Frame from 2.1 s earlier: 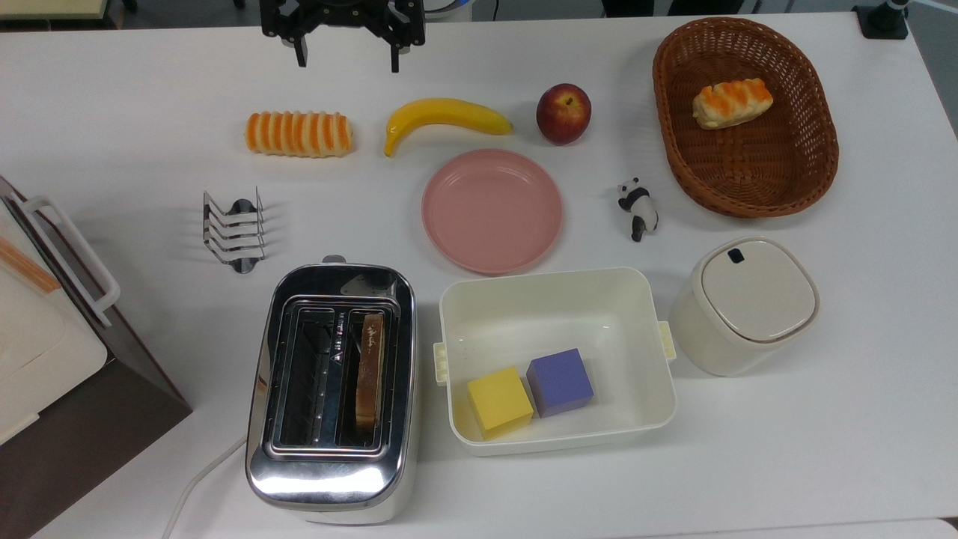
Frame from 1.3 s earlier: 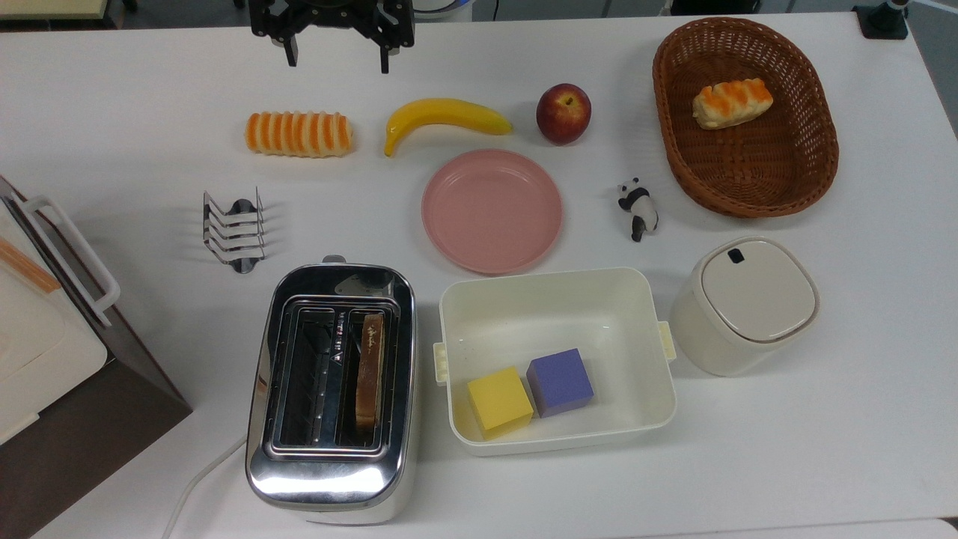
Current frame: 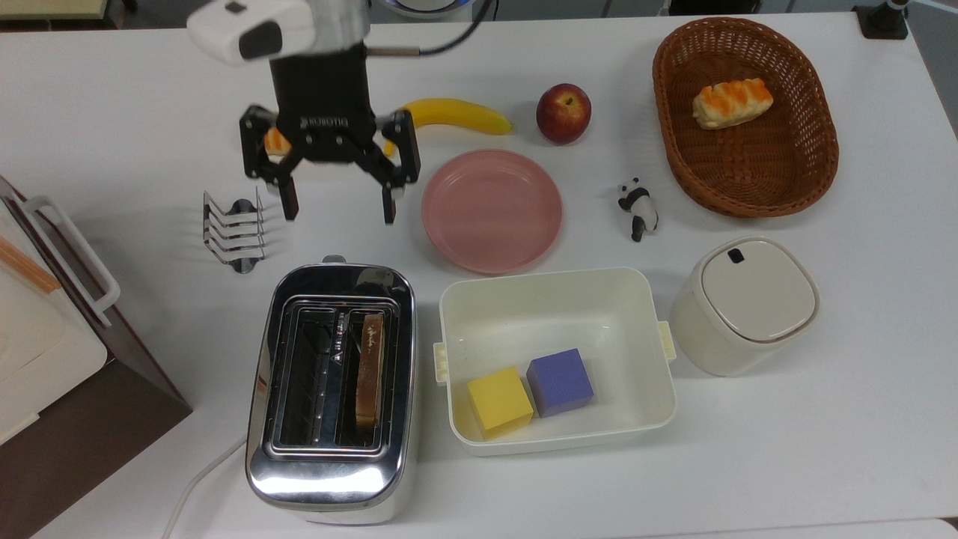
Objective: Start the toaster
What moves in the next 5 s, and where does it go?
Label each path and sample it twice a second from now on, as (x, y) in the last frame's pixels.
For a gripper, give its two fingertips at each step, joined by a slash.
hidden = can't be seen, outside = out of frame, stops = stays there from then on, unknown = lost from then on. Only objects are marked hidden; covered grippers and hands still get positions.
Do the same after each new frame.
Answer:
slice of bread: (370, 373) (370, 373) (370, 373) (359, 361) (354, 273) (428, 151) (462, 161) (446, 175) (394, 222) (350, 312) (346, 363)
gripper: (296, 215)/(387, 218) (324, 299)/(409, 304) (349, 341)/(405, 348) (358, 342)/(370, 343) (340, 222)/(351, 223) (424, 115)/(434, 114) (457, 147)/(466, 146) (454, 146)/(463, 144) (377, 180)/(388, 179) (341, 269)/(352, 270) (338, 322)/(348, 323)

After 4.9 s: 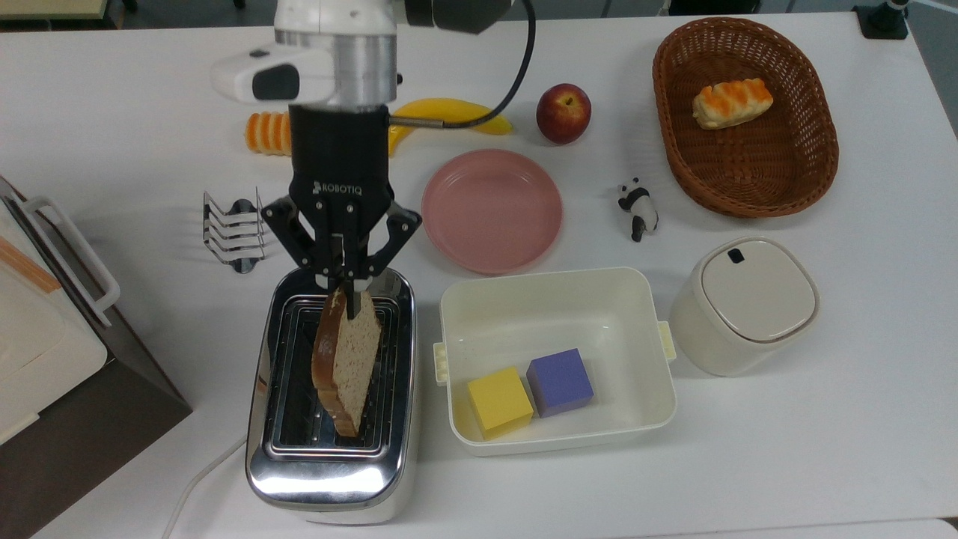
slice of bread: (346, 359) (350, 379) (364, 384) stops
gripper: (339, 315)/(349, 316) (330, 337)/(359, 342) (287, 293)/(382, 307) (301, 183)/(390, 191) (320, 193)/(356, 194) (328, 213)/(328, 213) (337, 262)/(337, 262) (343, 278)/(344, 278) (336, 280)/(337, 280) (326, 231)/(330, 231) (332, 102)/(391, 98)

